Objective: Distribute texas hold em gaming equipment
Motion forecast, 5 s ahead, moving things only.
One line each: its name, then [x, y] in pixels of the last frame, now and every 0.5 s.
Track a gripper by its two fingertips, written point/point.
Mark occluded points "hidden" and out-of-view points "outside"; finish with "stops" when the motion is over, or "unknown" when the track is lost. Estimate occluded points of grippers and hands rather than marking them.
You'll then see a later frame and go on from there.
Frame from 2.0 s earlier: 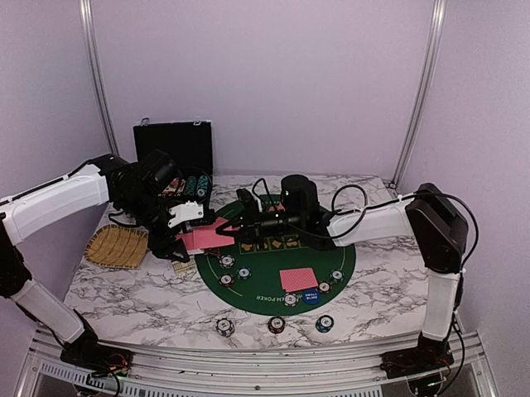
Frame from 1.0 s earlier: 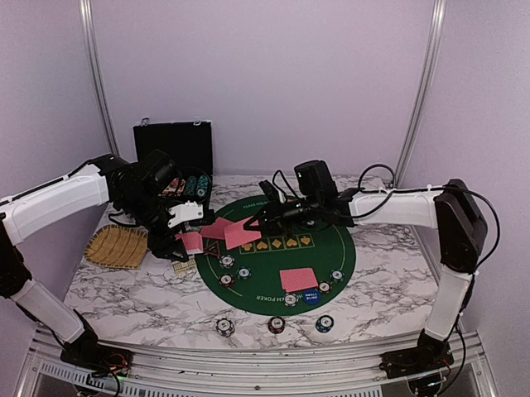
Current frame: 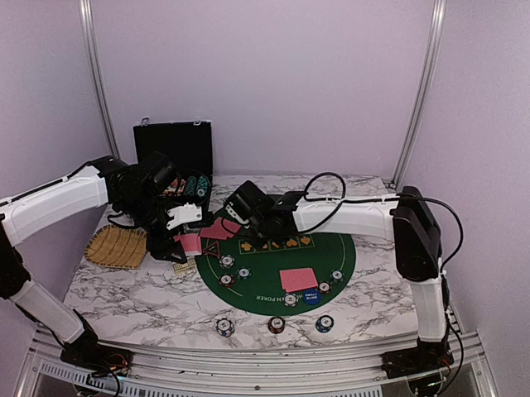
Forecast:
robot's right gripper: [257, 227]/[257, 227] [256, 242]/[256, 242] [250, 248]/[251, 242] [249, 260]/[257, 236] [250, 234]/[272, 208] [229, 209]/[250, 213] [208, 223]/[223, 238] [192, 237]/[204, 253] [180, 235]/[190, 253] [178, 241]/[187, 258] [190, 239]/[197, 254]

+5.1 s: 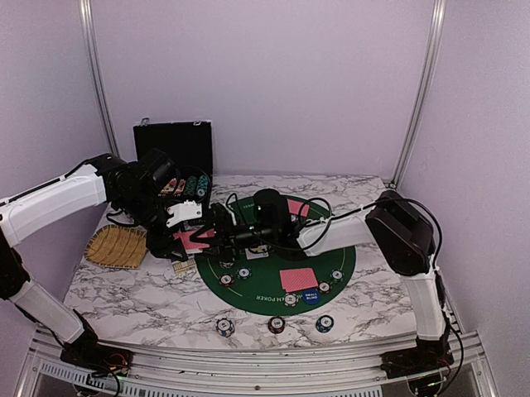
picture playing card: [195, 240] [198, 241] [203, 239] hidden hidden hidden hidden hidden hidden [262, 242] [262, 242]
robot's right gripper: [193, 239]/[199, 252] [201, 239]/[203, 245] [210, 236]/[210, 236] [238, 213]/[238, 213] [264, 207]/[265, 207] [256, 226]/[257, 226] [259, 231]/[259, 231] [258, 249]/[262, 238] [257, 253]/[268, 229] [262, 214]/[288, 201] [254, 205]/[271, 214]

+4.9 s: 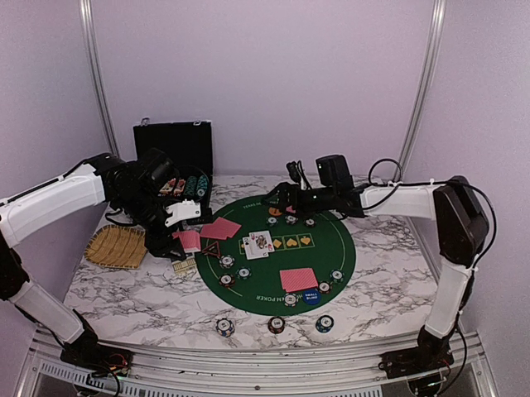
robot's right gripper: [261, 202]/[279, 210] [218, 224]/[231, 239] [194, 230]/[205, 246] [176, 234]/[186, 251] [176, 239]/[184, 253] [190, 236]/[195, 246] [204, 237]/[205, 240] [219, 225]/[219, 225] [246, 195]/[247, 195] [259, 224]/[259, 223] [262, 229]/[262, 229]

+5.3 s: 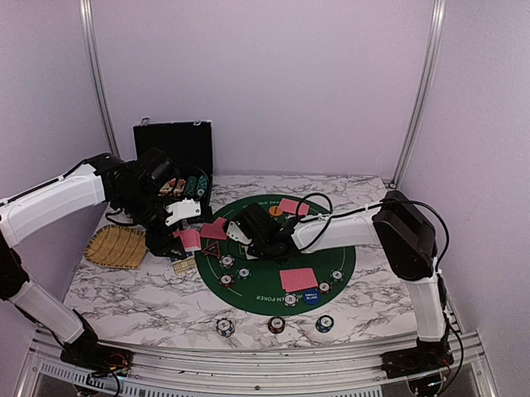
red-backed playing card: [188, 237] [188, 237] [187, 237] [187, 237] [187, 237] [187, 237] [187, 237] [188, 237] [193, 237] [199, 241] [211, 255]
robot's right gripper: [260, 234]/[260, 233] [257, 254]/[264, 236] [253, 212]/[275, 195] [226, 207]/[248, 207] [204, 224]/[221, 236] [191, 236]/[204, 251] [181, 237]/[191, 254] [178, 240]/[187, 255] [190, 238]/[197, 250] [200, 237]/[203, 243] [207, 241]/[207, 242]

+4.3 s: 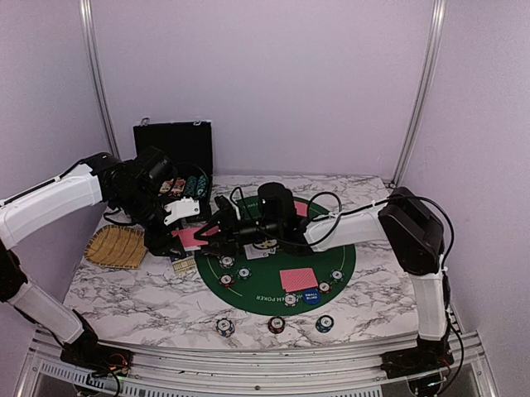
red-backed playing card: [195, 237] [207, 250] [213, 260] [213, 261] [213, 261] [213, 261] [213, 261] [212, 261] [211, 261] [221, 248] [248, 241]
robot's right gripper: [197, 236]/[201, 245] [207, 245]/[207, 246] [207, 236]/[209, 242] [209, 239]/[219, 252] [226, 233]/[236, 241] [225, 246]/[233, 252] [222, 245]/[228, 250] [220, 249]/[224, 252] [219, 253]/[220, 254] [222, 245]/[222, 245] [271, 226]/[271, 227]

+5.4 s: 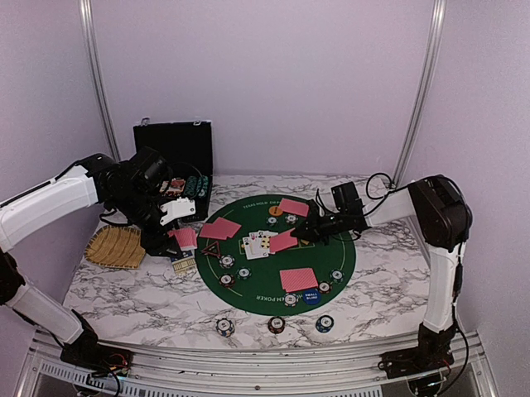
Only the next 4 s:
robot's right gripper: [291, 234]/[292, 235] [292, 237]/[298, 243] [284, 216]/[303, 226] [218, 225]/[234, 239] [190, 228]/[203, 245] [176, 233]/[188, 251] [178, 237]/[188, 253] [189, 234]/[194, 244] [194, 234]/[196, 239]

